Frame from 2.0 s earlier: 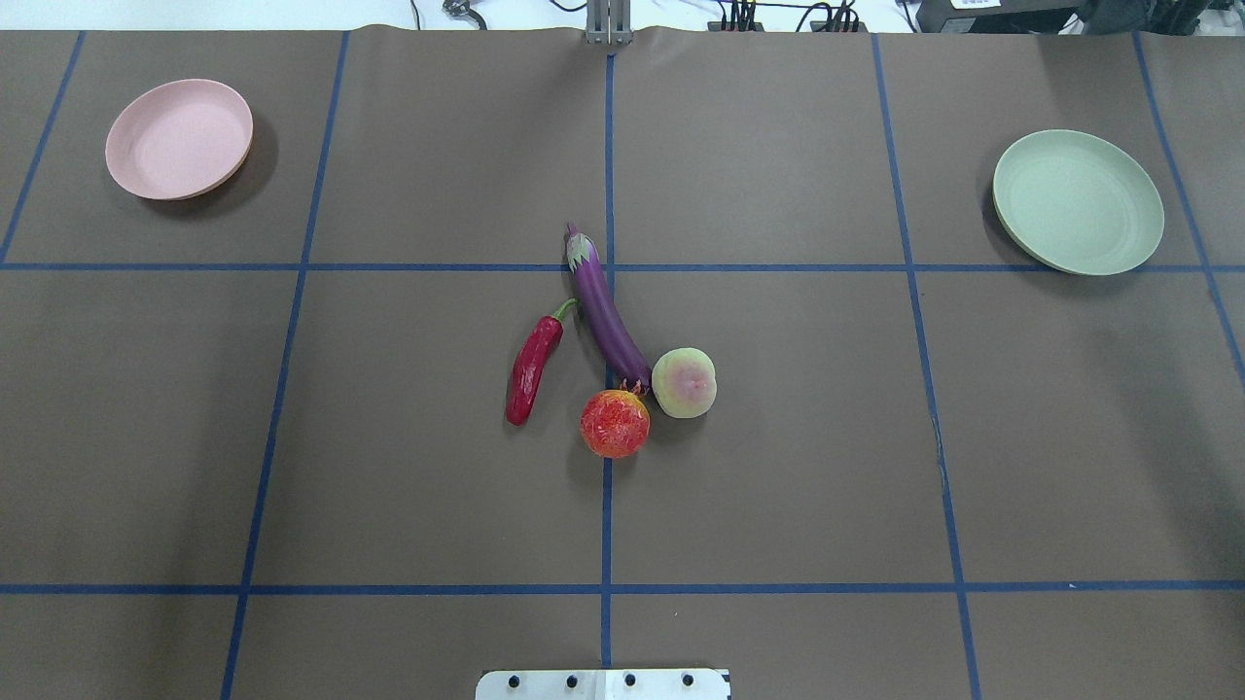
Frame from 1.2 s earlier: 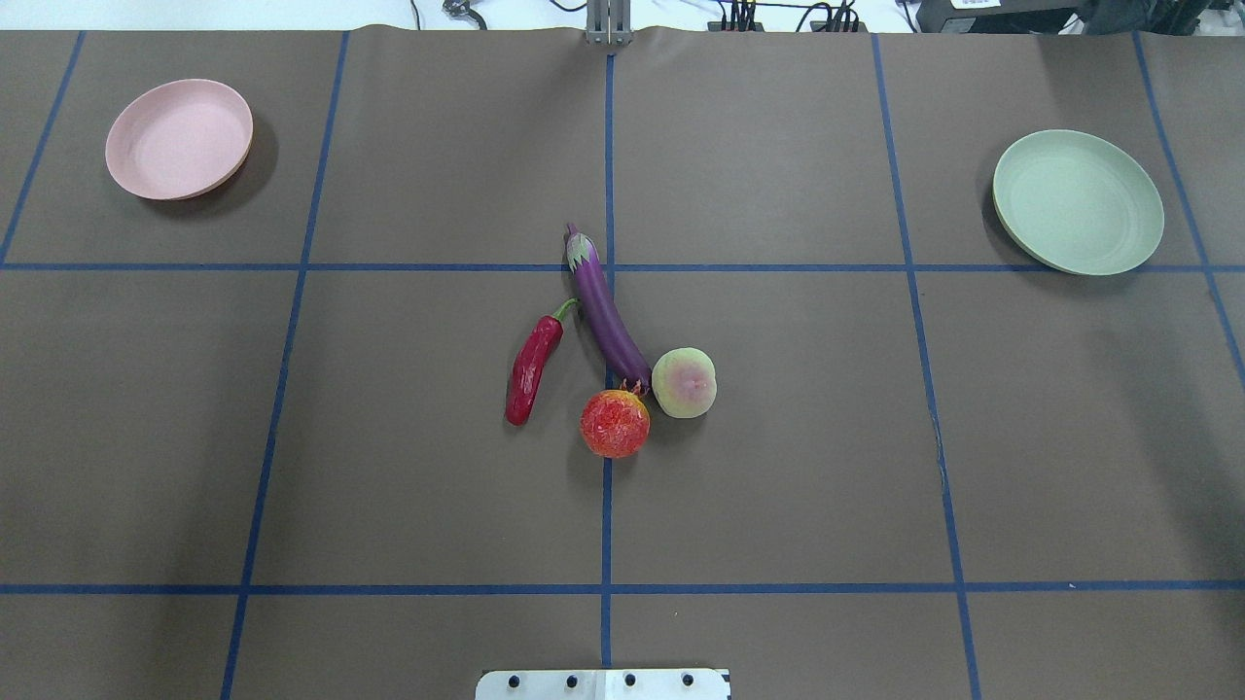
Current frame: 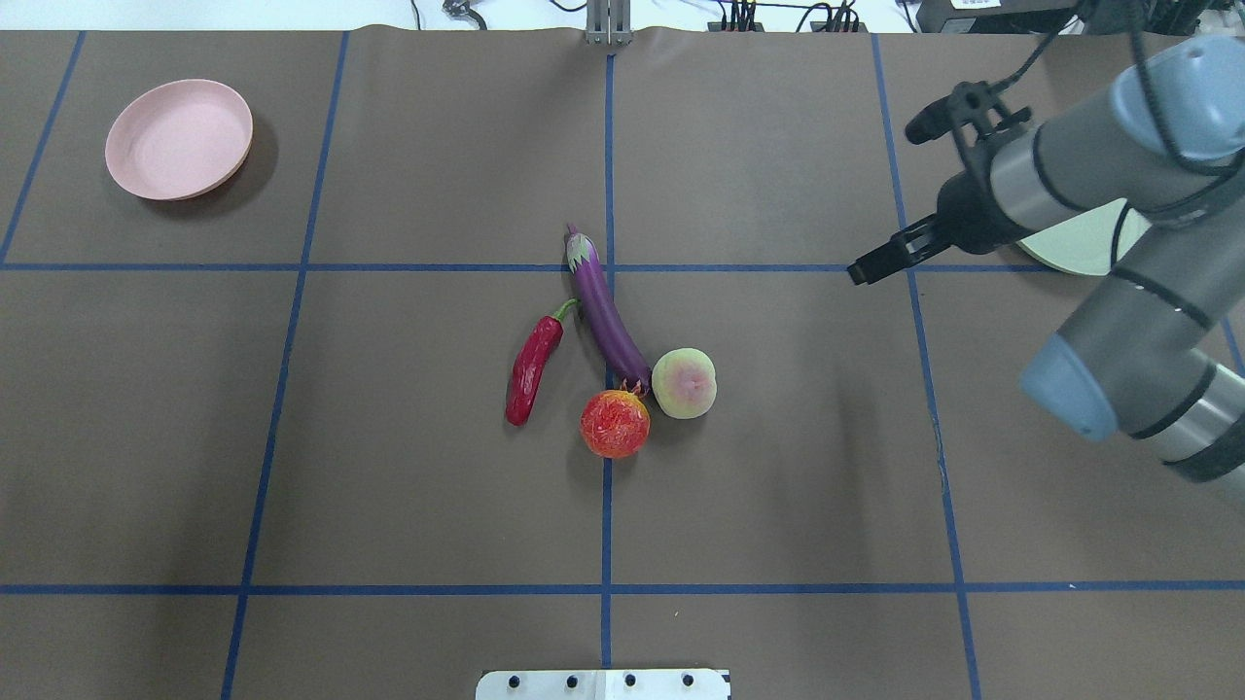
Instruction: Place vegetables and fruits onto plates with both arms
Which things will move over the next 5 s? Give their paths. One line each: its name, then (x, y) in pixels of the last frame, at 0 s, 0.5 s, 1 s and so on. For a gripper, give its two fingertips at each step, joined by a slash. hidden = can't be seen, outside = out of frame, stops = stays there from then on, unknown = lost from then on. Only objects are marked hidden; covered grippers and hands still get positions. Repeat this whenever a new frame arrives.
pale green-pink peach: (683, 383) (683, 383) (683, 383) (676, 384) (693, 370) (757, 329) (820, 288) (960, 253) (1097, 234) (1111, 239) hidden
robot's right gripper: (854, 278)/(910, 246) (705, 346)/(771, 317) (661, 382)/(727, 354) (642, 385)/(708, 358) (640, 386)/(701, 361) (645, 374)/(700, 353) (735, 299)/(792, 281) (952, 242)/(1003, 219) (1077, 232)/(1116, 207) (1094, 233)/(1137, 205) (1008, 169)/(1065, 149)

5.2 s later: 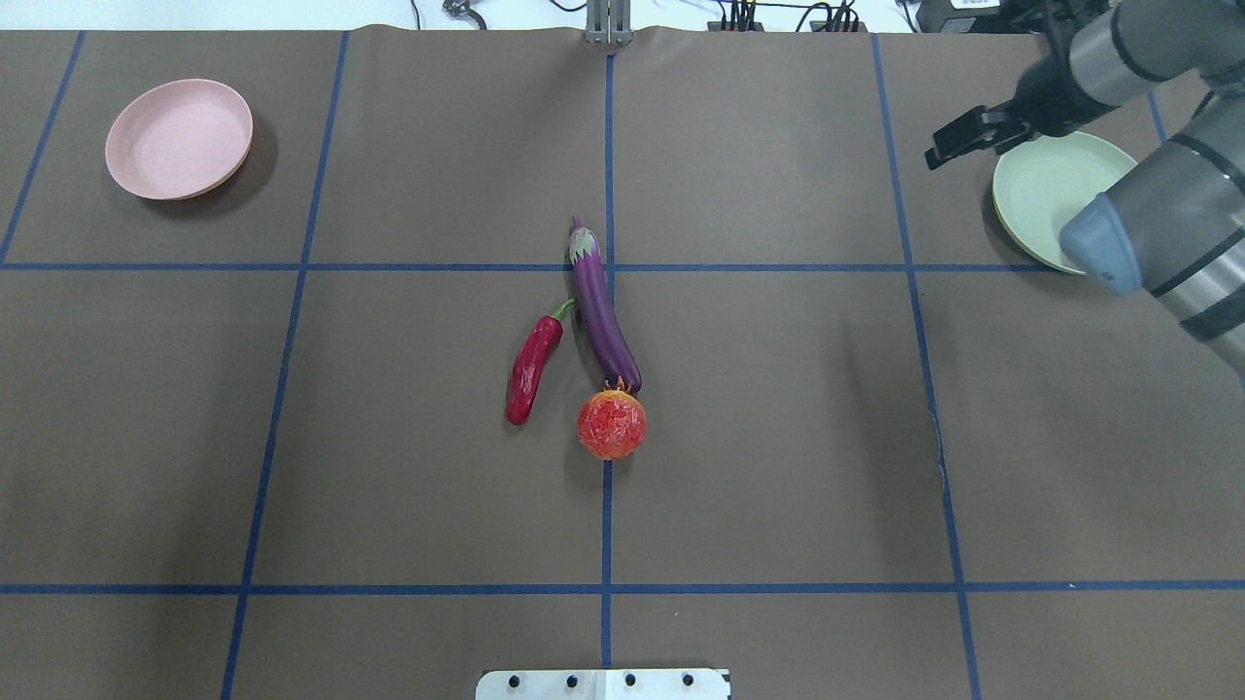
red pomegranate: (611, 424) (611, 424) (611, 424) (611, 424) (611, 424) hidden hidden (735, 301) (848, 232) (994, 179) (1040, 177)
robot's right gripper: (936, 164)/(997, 150) (755, 217)/(830, 211) (632, 315)/(712, 310) (572, 363)/(649, 359) (570, 395)/(645, 390) (581, 419)/(653, 413) (585, 427)/(647, 422) (640, 360)/(707, 353) (809, 230)/(871, 215) (975, 182)/(1021, 159) (1029, 198)/(1069, 170)

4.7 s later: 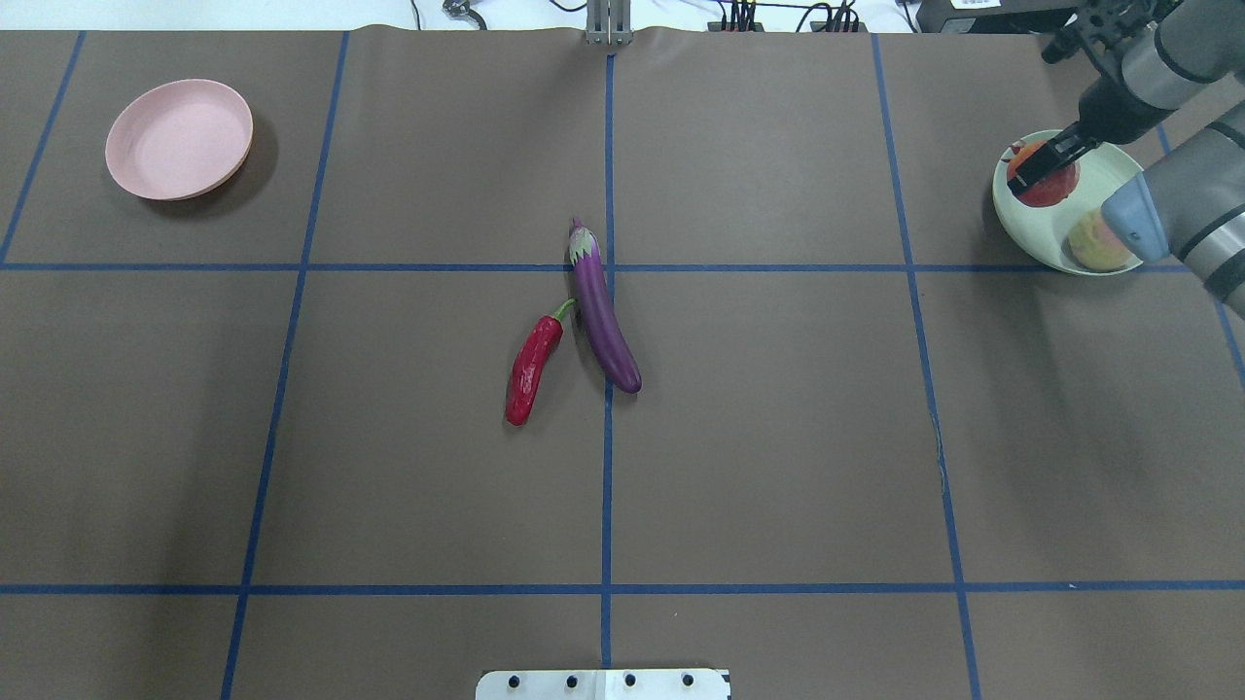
robot's left gripper: outside outside outside outside outside outside/(25, 159) (262, 224)/(314, 247) (457, 310)/(519, 325) (521, 326)/(581, 338) (512, 324)/(565, 335) (511, 325)/(557, 334)
robot's right gripper: (1010, 189)/(1051, 165) (1034, 189)/(1081, 158) (1138, 135)/(1199, 116) outside outside outside stops

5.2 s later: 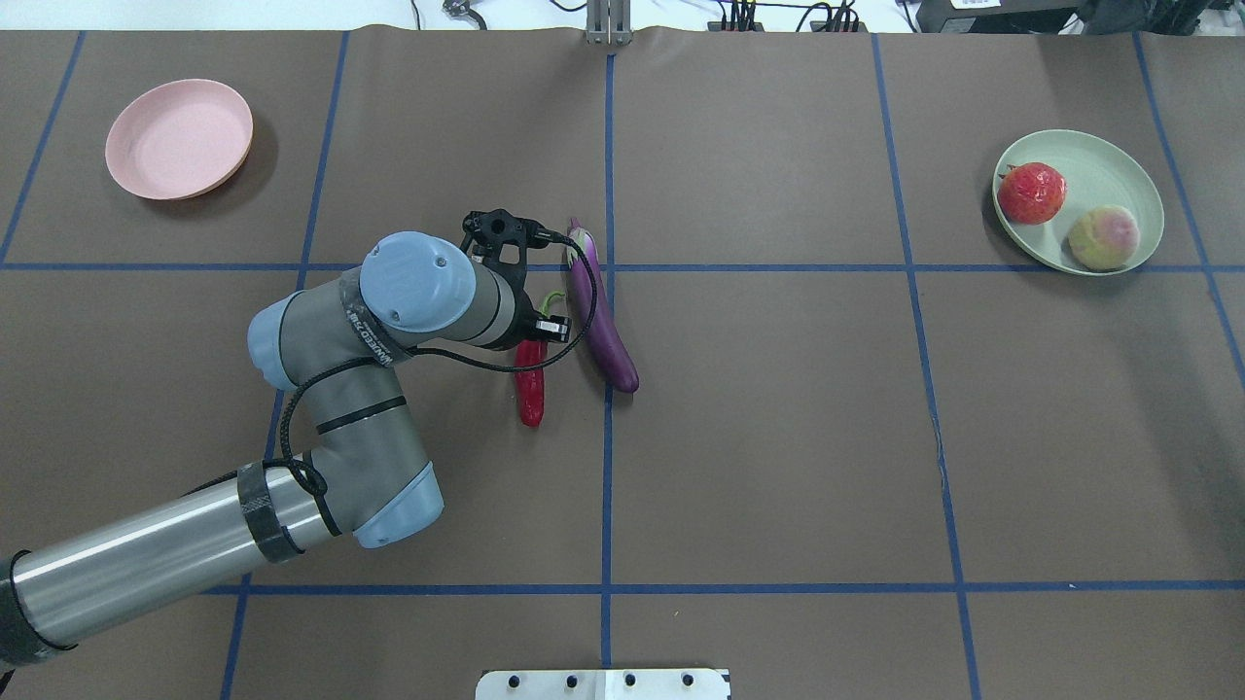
red chili pepper: (531, 366) (531, 352) (470, 275) (303, 189) (166, 135) (139, 144) stops
robot's left gripper: (524, 327)/(551, 333) (526, 313)/(548, 318) (466, 237)/(488, 245) (309, 148)/(328, 159) (173, 100)/(192, 114) (160, 67)/(213, 102) (317, 114)/(378, 136) (502, 219)/(567, 221) (566, 281)/(633, 274) (569, 291)/(619, 287) (568, 272)/(595, 272)

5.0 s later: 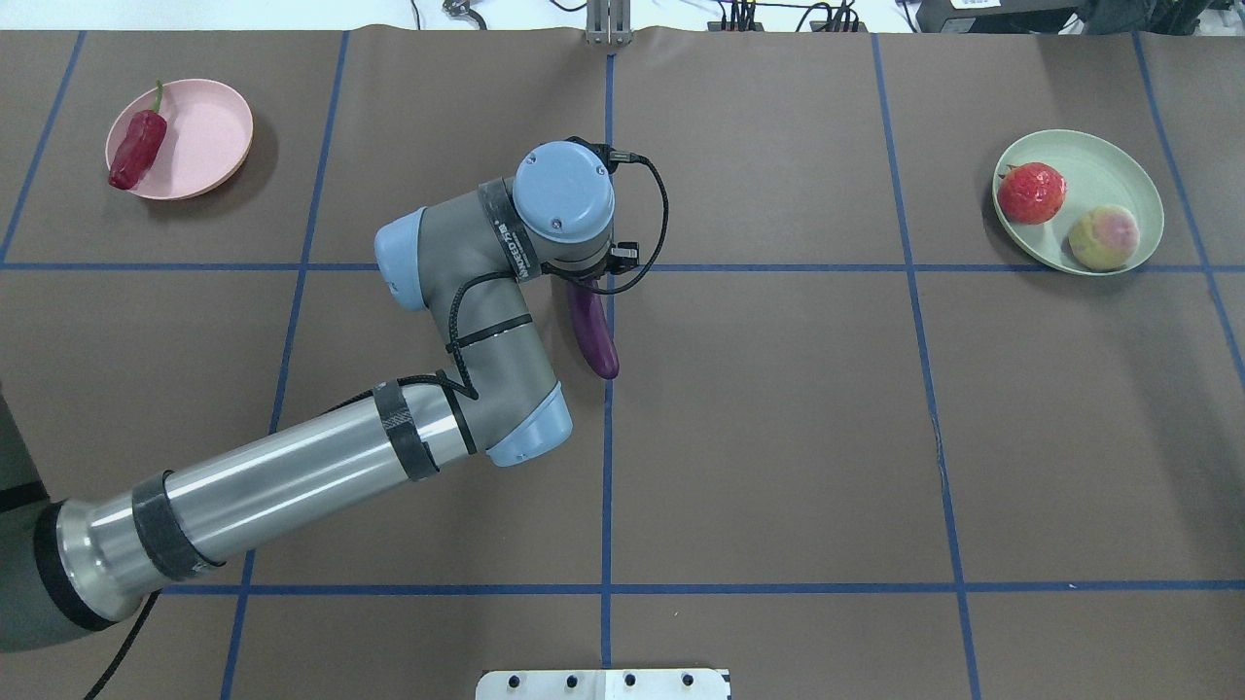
purple eggplant: (588, 296) (444, 161) (277, 66) (170, 64) (173, 89) (184, 94) stops
robot's left gripper: (564, 266)/(592, 267) (429, 115)/(456, 127) (268, 40)/(293, 58) (149, 35)/(174, 53) (143, 46)/(188, 78) (163, 36)/(221, 79) (107, 6)/(172, 40) outside/(30, 47) outside outside outside

